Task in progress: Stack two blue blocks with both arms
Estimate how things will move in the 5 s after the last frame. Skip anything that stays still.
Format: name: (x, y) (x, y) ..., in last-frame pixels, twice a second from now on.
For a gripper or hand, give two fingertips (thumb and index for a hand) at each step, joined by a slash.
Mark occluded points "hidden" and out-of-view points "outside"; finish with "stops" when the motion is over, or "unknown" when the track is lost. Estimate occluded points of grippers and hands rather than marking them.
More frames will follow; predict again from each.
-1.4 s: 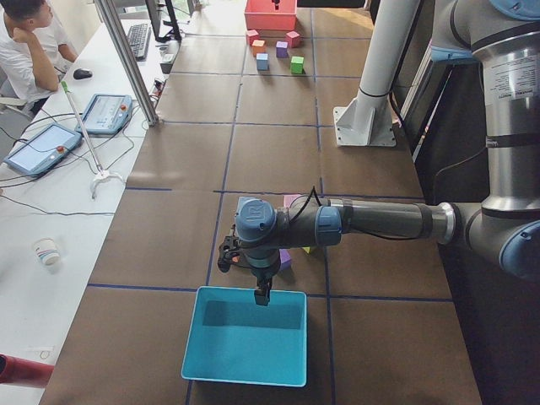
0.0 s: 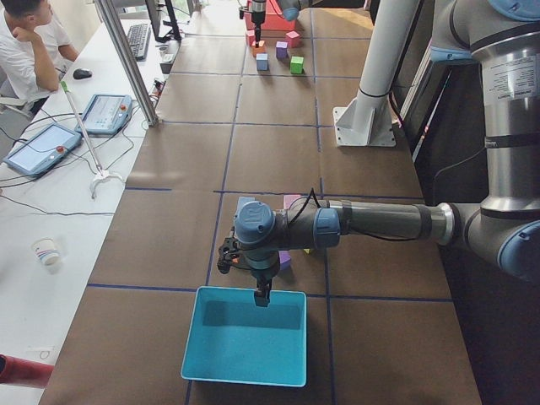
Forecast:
light blue block: (262, 62) (262, 62) (262, 62) (262, 62) (262, 62) (262, 62) (259, 68) (257, 82) (262, 95) (262, 105) (262, 115)
robot's left gripper: (267, 301)/(273, 270) (268, 301)/(274, 271) (269, 302)/(274, 271) (269, 302)/(274, 271) (268, 302)/(274, 271) (269, 302)/(274, 272) (268, 302)/(274, 271) (266, 298)/(273, 267) (250, 284)/(259, 255) (233, 270)/(244, 242) (233, 267)/(243, 239)
robot's right gripper: (255, 47)/(254, 39) (259, 58)/(258, 49) (261, 60)/(260, 51) (259, 57)/(259, 48) (260, 58)/(259, 49) (263, 64)/(262, 55) (260, 65)/(259, 59) (260, 87)/(260, 81) (266, 101)/(267, 94) (267, 111)/(268, 104) (264, 118)/(265, 110)

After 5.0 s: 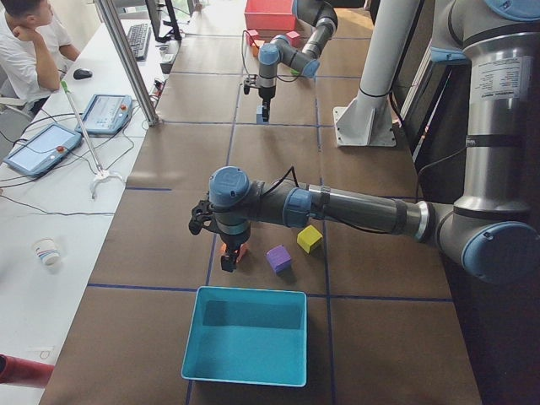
light blue block: hidden hidden hidden (246, 208) (246, 208) (247, 208) (246, 200) (245, 192) (247, 170) (255, 134) (260, 107)
robot's left gripper: (233, 267)/(243, 239) (230, 262)/(241, 235) (223, 243)/(233, 217) (234, 211)/(237, 189) (243, 207)/(245, 187) (242, 211)/(244, 192) (246, 214)/(249, 196) (246, 209)/(249, 197) (237, 156)/(239, 147) (251, 117)/(253, 109) (259, 114)/(261, 106)
robot's right gripper: (264, 118)/(265, 110) (257, 113)/(258, 101) (247, 56)/(245, 46) (263, 11)/(257, 2) outside stops

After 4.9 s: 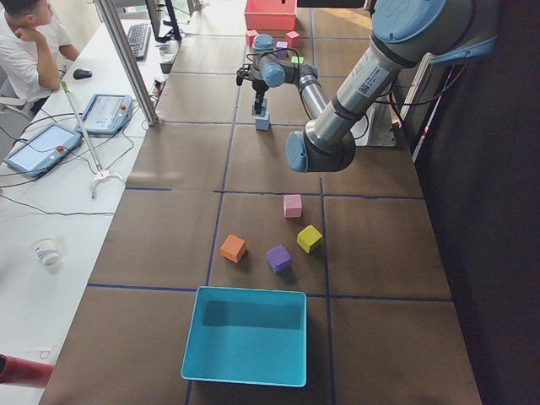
person's hand: (20, 28)/(13, 31) (20, 28)/(14, 31) (20, 28)/(14, 31) (20, 28)/(14, 31) (22, 26)/(16, 29) (22, 26)/(17, 28) (22, 26)/(17, 28) (23, 26)/(18, 28) (24, 24)/(22, 22) (26, 21)/(27, 17) (24, 20)/(28, 12)
robot's left gripper: (258, 113)/(260, 106) (262, 116)/(263, 108) (262, 117)/(264, 109) (257, 112)/(261, 99) (240, 138)/(248, 124) (218, 217)/(233, 198) (241, 299)/(249, 269) (258, 308)/(262, 276) (261, 314)/(265, 282) (267, 317)/(270, 285) (267, 319)/(271, 287)

